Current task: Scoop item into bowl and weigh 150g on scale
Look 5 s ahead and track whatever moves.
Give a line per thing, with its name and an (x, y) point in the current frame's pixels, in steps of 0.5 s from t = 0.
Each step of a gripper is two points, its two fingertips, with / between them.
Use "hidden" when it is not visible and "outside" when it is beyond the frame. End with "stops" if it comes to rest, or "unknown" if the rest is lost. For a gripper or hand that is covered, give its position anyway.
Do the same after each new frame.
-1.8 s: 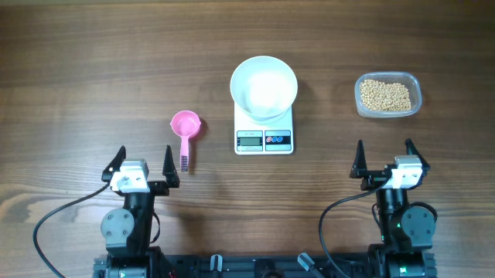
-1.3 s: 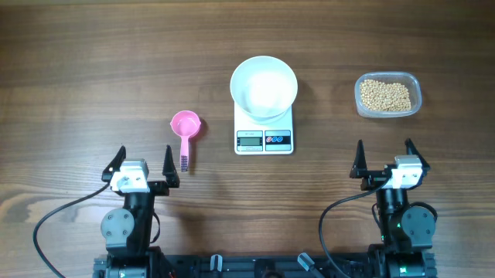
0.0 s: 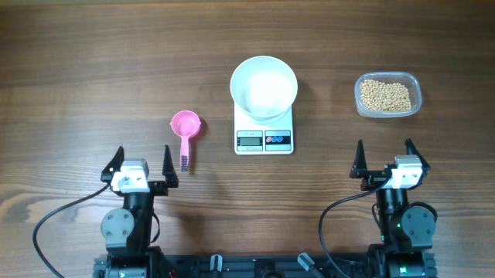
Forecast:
robot's left gripper: (126, 147)/(169, 147) (170, 142)/(201, 170) (164, 132)/(196, 141) (180, 114)/(204, 107) (172, 119)/(212, 106) (178, 119)/(218, 106) (183, 120)/(222, 105) (199, 111)/(239, 98) (206, 95)/(245, 83) (173, 114)/(214, 101) (147, 141)/(183, 123)

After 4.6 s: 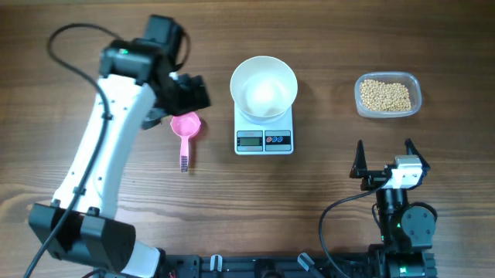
pink measuring scoop: (186, 133) (186, 133) (186, 133) (186, 133) (183, 133) (180, 133) (179, 133) (189, 109) (193, 100) (214, 99) (233, 84)
robot's left gripper: (159, 120)/(199, 105) (152, 145)/(187, 127) (162, 160)/(188, 144) (173, 154)/(194, 143) (181, 154)/(195, 147) (184, 150)/(192, 146) (191, 146)/(191, 146) (204, 122)/(204, 122) (209, 113)/(209, 113) (233, 117)/(233, 117) (255, 104)/(255, 104)
robot's right gripper: (361, 141)/(405, 140) (361, 141)/(405, 140) (361, 141)/(405, 140) (361, 141)/(405, 140) (361, 141)/(405, 140) (361, 141)/(405, 140) (361, 141)/(405, 140) (361, 141)/(405, 140) (361, 141)/(405, 140) (348, 144)/(379, 141) (362, 140)/(373, 137)

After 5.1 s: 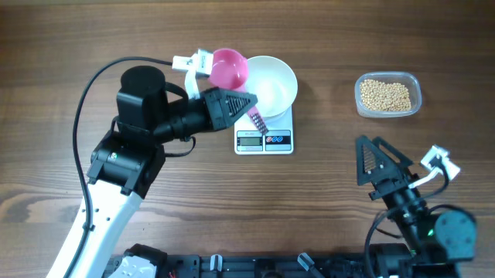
pink measuring scoop: (236, 80) (246, 68) (255, 57) (268, 64) (295, 75) stops
robot's left gripper: (255, 97)/(255, 97) (246, 67)/(246, 66) (287, 74)/(287, 74) (297, 72)/(297, 72) (323, 86)/(323, 86) (320, 82)/(320, 82) (323, 82)/(323, 82) stops
robot's right gripper: (358, 137)/(375, 139) (333, 126)/(344, 129) (330, 126)/(328, 129) (338, 118)/(331, 123) (338, 111)/(332, 117) (332, 101)/(328, 107) (332, 101)/(329, 106) (329, 97)/(327, 101) stops

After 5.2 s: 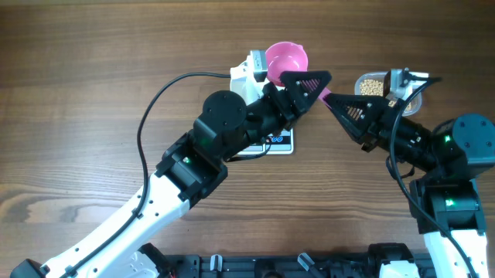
pink measuring scoop: (297, 73) (316, 74) (367, 83) (372, 90) (374, 88) (387, 73) (397, 56) (399, 48) stops
robot's left gripper: (314, 93)/(329, 76) (293, 117)/(322, 106) (208, 141)/(245, 132) (196, 155)/(235, 144) (217, 142)/(227, 140) (209, 133)/(209, 133) (245, 129)/(245, 129) (263, 152)/(263, 152) (251, 155)/(251, 155) (259, 148)/(259, 148) (266, 145)/(266, 145)
robot's right gripper: (328, 99)/(328, 99) (338, 96)/(338, 96) (382, 98)/(383, 98) (384, 103)/(385, 103) (386, 104)/(386, 104) (400, 85)/(400, 85) (403, 85)/(404, 85) (409, 62)/(409, 62) stops

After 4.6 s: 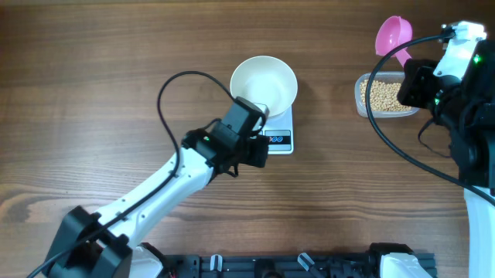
robot's left gripper: (264, 149)/(264, 149) (266, 144)/(266, 144) (248, 148)/(249, 148) (237, 148)/(237, 148) (256, 143)/(256, 143) (261, 141)/(261, 141) (271, 134)/(271, 134) (261, 141)/(261, 141) (264, 138)/(264, 138) (259, 145)/(259, 145) (262, 145)/(262, 145)

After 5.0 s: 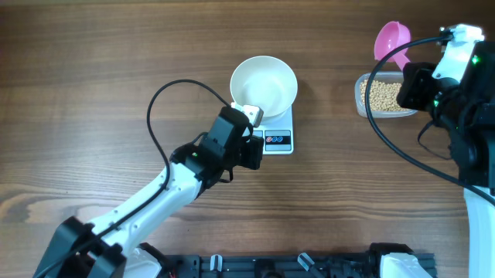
robot's left gripper: (262, 145)/(262, 145) (269, 148)/(269, 148) (269, 142)/(269, 142) (269, 135)/(269, 135) (269, 137)/(269, 137) stops

